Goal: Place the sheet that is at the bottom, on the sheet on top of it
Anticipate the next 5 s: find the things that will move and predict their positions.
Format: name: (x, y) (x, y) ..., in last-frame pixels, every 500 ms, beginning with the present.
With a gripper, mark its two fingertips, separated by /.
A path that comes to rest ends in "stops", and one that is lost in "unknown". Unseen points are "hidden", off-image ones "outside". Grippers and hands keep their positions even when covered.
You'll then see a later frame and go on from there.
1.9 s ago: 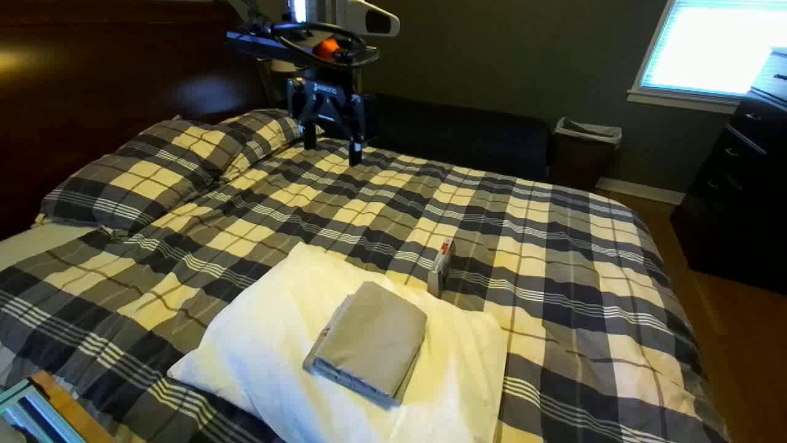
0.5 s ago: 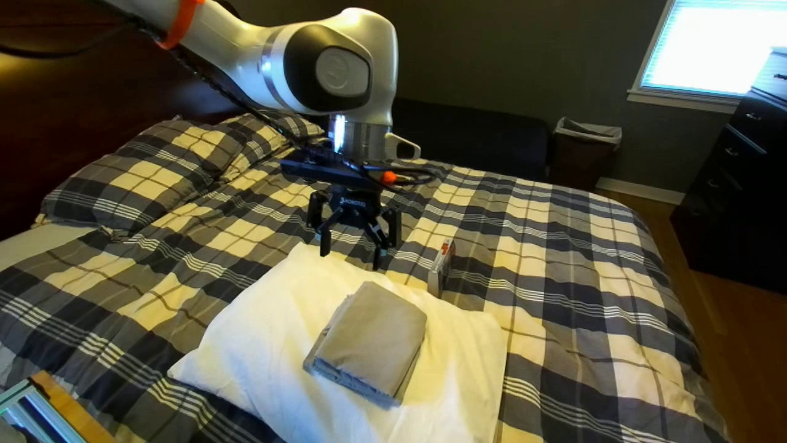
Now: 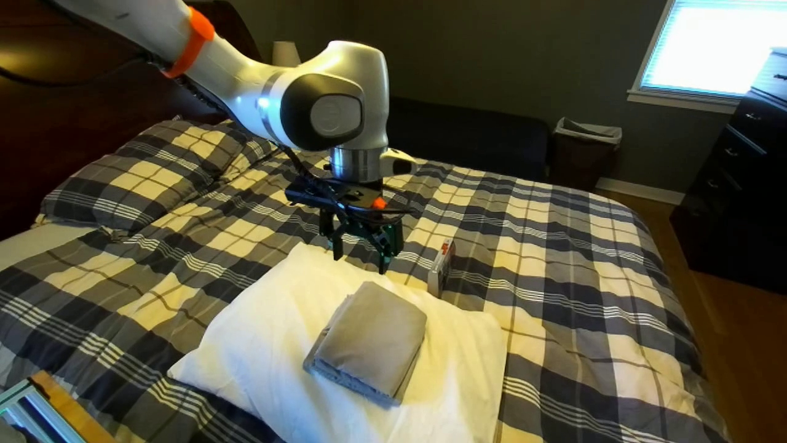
folded gray sheet: (370, 337) (370, 337) (370, 337) (370, 337) (370, 337) (370, 337) (371, 336) (371, 327) (365, 317) (361, 319) (356, 321)
gripper: (383, 272)/(341, 260) (374, 267)/(341, 257) (373, 279)/(346, 270) (375, 287)/(351, 279) (379, 289)/(356, 282) (377, 292)/(365, 289) (375, 291)/(374, 291) (379, 278)/(378, 278) (366, 260)/(365, 260) (337, 257)/(336, 257) (350, 265)/(349, 265)

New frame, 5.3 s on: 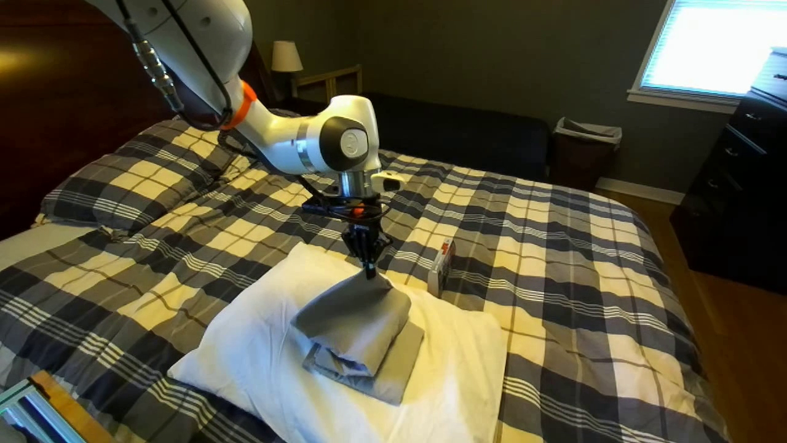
folded gray sheet: (353, 322) (352, 320) (351, 319) (350, 320) (349, 321) (349, 321) (348, 320) (346, 319) (343, 315) (333, 305) (313, 286)
gripper: (372, 277)/(371, 276) (382, 280)/(368, 275) (394, 280)/(363, 261) (382, 300)/(348, 273) (384, 328)/(352, 299) (394, 348)/(362, 318) (394, 343)/(363, 315) (379, 334)/(364, 319) (367, 308)/(365, 307) (343, 280)/(341, 279) (316, 260)/(314, 259)

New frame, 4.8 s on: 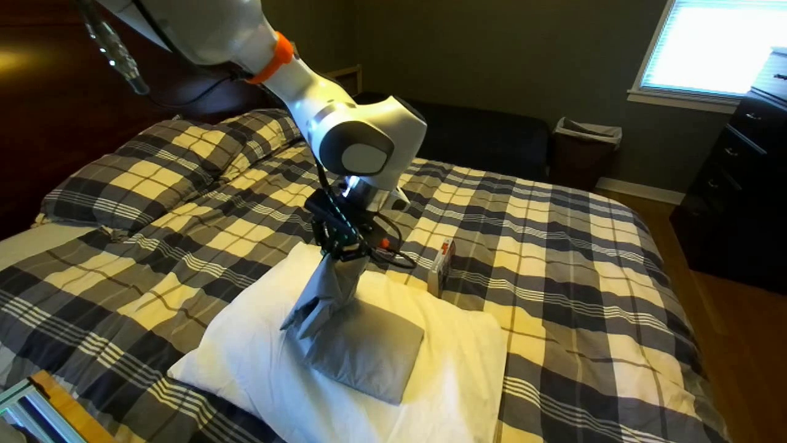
folded gray sheet: (325, 295) (296, 272) (264, 274) (255, 288) (265, 297) (273, 300) (280, 304) stops
gripper: (326, 268)/(324, 267) (298, 248)/(296, 247) (269, 245)/(267, 244) (260, 260)/(258, 259) (276, 271)/(274, 269) (294, 282)/(287, 277) (326, 290)/(302, 271) (352, 293)/(323, 271) (360, 298)/(331, 281) (365, 303)/(337, 289) (368, 303)/(341, 291)

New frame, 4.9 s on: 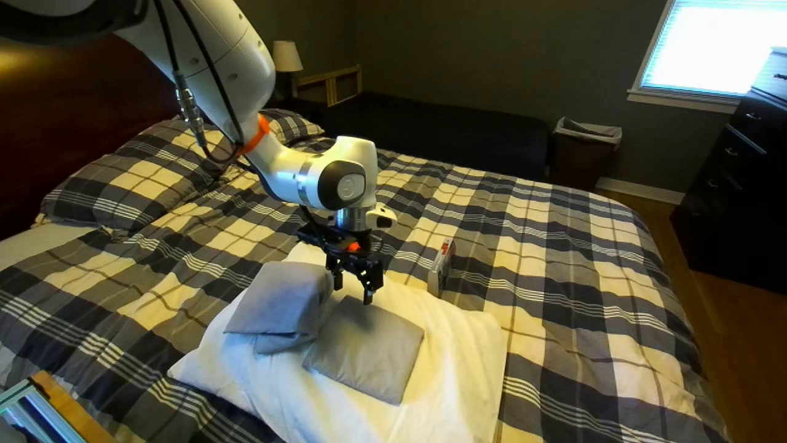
folded gray sheet: (365, 348) (365, 348) (365, 349) (365, 349) (365, 349) (368, 348) (373, 336) (373, 320) (356, 305) (325, 294) (323, 290)
gripper: (368, 303)/(340, 290) (369, 304)/(342, 292) (368, 311)/(342, 299) (365, 320)/(342, 309) (358, 320)/(351, 316) (362, 316)/(359, 314) (373, 299)/(371, 298) (374, 282)/(371, 281) (362, 269)/(359, 268) (330, 256)/(327, 256) (329, 251)/(325, 251)

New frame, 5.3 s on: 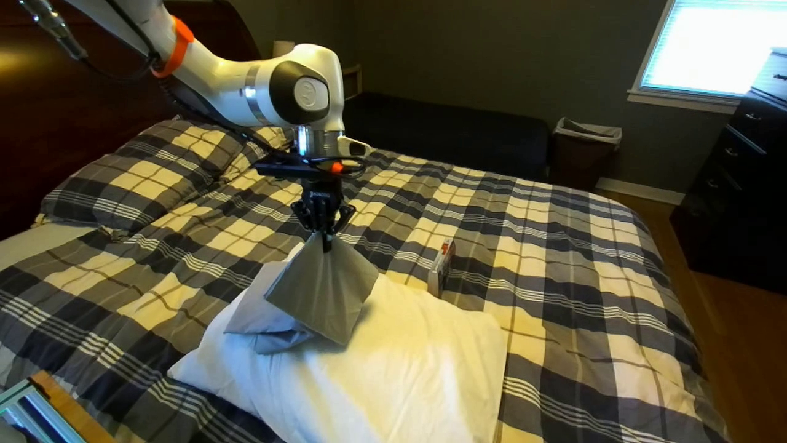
folded gray sheet: (322, 288) (314, 283) (300, 281) (295, 277) (295, 269) (289, 264) (284, 270) (287, 277) (285, 281) stops
gripper: (329, 251)/(325, 251) (319, 245)/(315, 245) (295, 244)/(291, 244) (299, 242)/(295, 243) (302, 230)/(298, 231) (294, 224)/(290, 225) (286, 233)/(282, 234) (287, 243)/(283, 244) (283, 249)/(279, 250) (281, 253)/(273, 255) (288, 235)/(259, 241)

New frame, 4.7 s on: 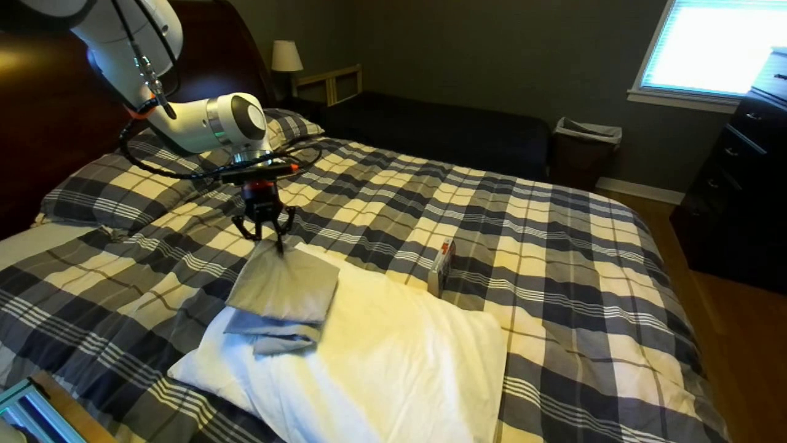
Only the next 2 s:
gripper: (284, 251)/(268, 255) (291, 224)/(255, 231) (290, 204)/(250, 213) (293, 194)/(249, 203) (292, 189)/(245, 198)

